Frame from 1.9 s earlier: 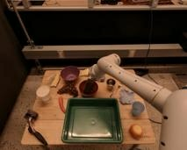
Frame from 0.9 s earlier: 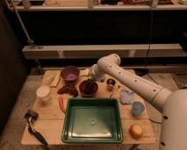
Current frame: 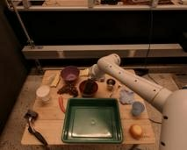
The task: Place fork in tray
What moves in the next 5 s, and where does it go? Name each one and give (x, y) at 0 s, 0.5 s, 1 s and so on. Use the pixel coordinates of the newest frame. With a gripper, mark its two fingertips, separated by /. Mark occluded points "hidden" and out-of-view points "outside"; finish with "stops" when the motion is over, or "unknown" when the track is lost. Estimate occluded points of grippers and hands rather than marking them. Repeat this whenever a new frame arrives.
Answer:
robot's right gripper: (97, 79)/(81, 75) (101, 78)/(85, 74) (114, 79)/(98, 74) (122, 82)/(106, 76) (124, 90)/(108, 84) (128, 89)/(112, 81) (122, 89)/(111, 84) (119, 89)/(112, 86) (121, 89)/(110, 85) (122, 90)/(110, 85) (122, 91)/(110, 86)

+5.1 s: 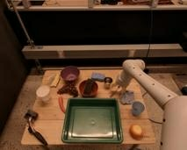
metal fork: (115, 91) (115, 91) (115, 91) (116, 92) (117, 92) (124, 87) (118, 88) (113, 90) (108, 102) (104, 113) (104, 118)
crumpled light blue cloth: (127, 97) (128, 97) (128, 97) (125, 95) stops
robot's right gripper: (122, 91)/(110, 87) (123, 92)/(111, 87) (122, 92)/(112, 87) (117, 90)/(116, 89) (117, 89)/(116, 89) (126, 85)/(125, 84) (120, 85)/(119, 85) (116, 87)/(115, 86) (107, 94)/(106, 93) (105, 109)/(104, 110) (106, 116)/(98, 120)

